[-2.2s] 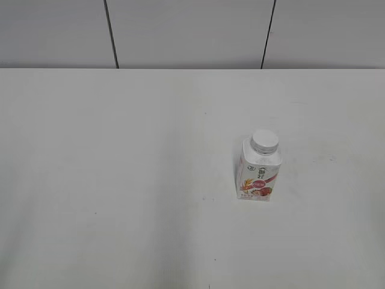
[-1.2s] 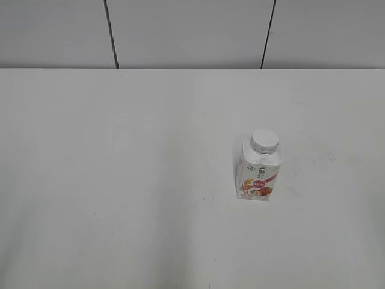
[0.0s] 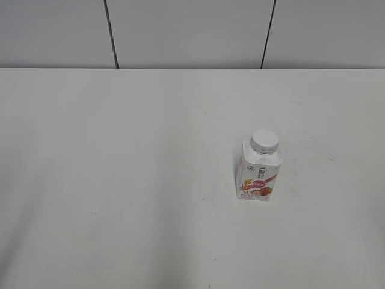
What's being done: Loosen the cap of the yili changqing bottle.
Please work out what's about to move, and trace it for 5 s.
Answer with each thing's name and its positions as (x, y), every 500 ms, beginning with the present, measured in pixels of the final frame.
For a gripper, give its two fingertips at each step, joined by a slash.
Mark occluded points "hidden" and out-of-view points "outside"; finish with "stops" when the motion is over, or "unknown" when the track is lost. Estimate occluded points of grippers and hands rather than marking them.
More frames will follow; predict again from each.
robot's left gripper: outside outside outside outside/(10, 73) (69, 93)/(93, 109) (137, 133)/(150, 153) (150, 138)/(159, 167) (174, 134)/(180, 162) (217, 146)/(220, 176) (242, 151)/(246, 181) (248, 157)/(254, 185)

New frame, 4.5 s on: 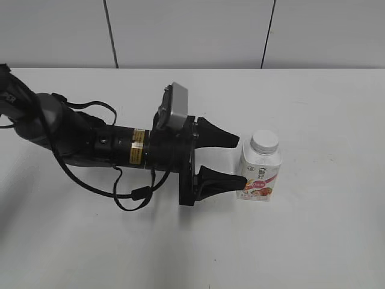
robot's left gripper: (242, 150)/(245, 180) (248, 156)/(254, 184) (250, 162)/(256, 188) (252, 167)/(258, 193) (253, 173)/(258, 194) (254, 174)/(258, 193) (254, 175)/(258, 194) (254, 175)/(259, 194) (254, 175)/(259, 194) (255, 176)/(259, 195) (255, 180)/(258, 200)

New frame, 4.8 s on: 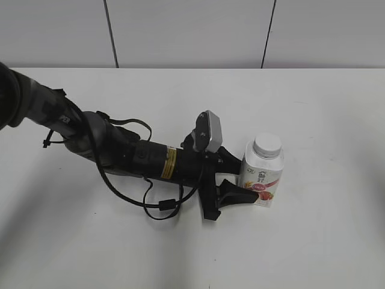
robot's right gripper: outside outside (316, 114)/(346, 113) (270, 138)/(299, 138) (248, 124)/(278, 124) (247, 133)/(278, 130) (251, 152)/(282, 149) (255, 152)/(282, 149) (255, 154)/(280, 151) (264, 159)/(272, 143) (266, 156)/(263, 137)

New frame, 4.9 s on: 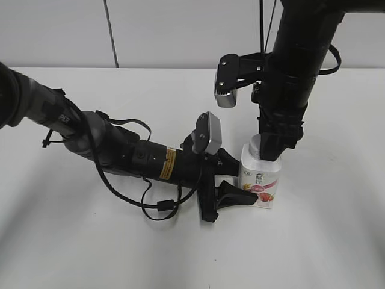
robot's right gripper: (266, 157)/(263, 138) (261, 144)/(263, 118) (252, 130)/(286, 121) (255, 153)/(290, 150) (247, 147)/(277, 145) (257, 150)/(281, 147) (266, 156)/(274, 140) (270, 156)/(267, 137) (260, 147)/(264, 122) (248, 127)/(281, 121) (256, 163)/(287, 159)

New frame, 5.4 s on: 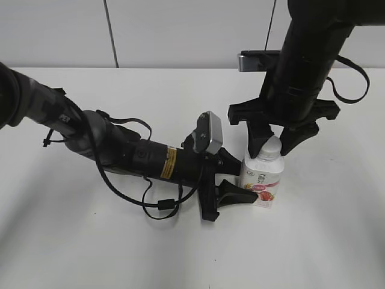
white yogurt bottle: (262, 175) (262, 175) (262, 175) (262, 174) (262, 174) (262, 173) (262, 173) (262, 173) (262, 173) (251, 170) (250, 170)
white bottle cap: (267, 146) (267, 146) (267, 145) (274, 139) (286, 130) (305, 123) (340, 128) (322, 161) (315, 182) stops
robot's left gripper: (255, 180)/(257, 198) (255, 180)/(257, 198) (255, 180)/(257, 198) (255, 180)/(257, 198) (255, 180)/(257, 198) (255, 180)/(257, 198) (254, 180)/(257, 198) (255, 180)/(257, 198) (254, 179)/(256, 197) (246, 174)/(248, 200) (229, 167)/(227, 195)
robot's right gripper: (250, 156)/(277, 153) (257, 160)/(275, 150) (271, 162)/(261, 142) (272, 158)/(261, 138) (276, 146)/(270, 124) (288, 135)/(305, 121) (329, 137)/(352, 133) (308, 169)/(329, 167) (301, 181)/(330, 180) (299, 180)/(331, 179) (299, 172)/(331, 171)

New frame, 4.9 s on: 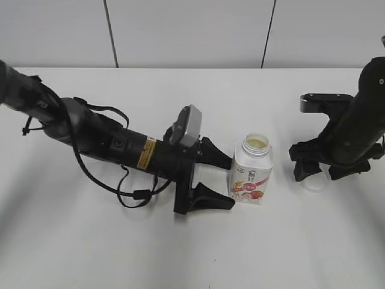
robot's left gripper: (237, 174)/(236, 202) (203, 138)/(202, 163) (144, 48)/(156, 68) (49, 25)/(74, 38) (37, 74)/(64, 84) (7, 83)/(38, 90) outside outside outside stops
robot's right gripper: (299, 179)/(331, 178) (302, 156)/(334, 154) (306, 131)/(339, 129) (321, 108)/(357, 104) (360, 93)/outside outside outside outside outside stops

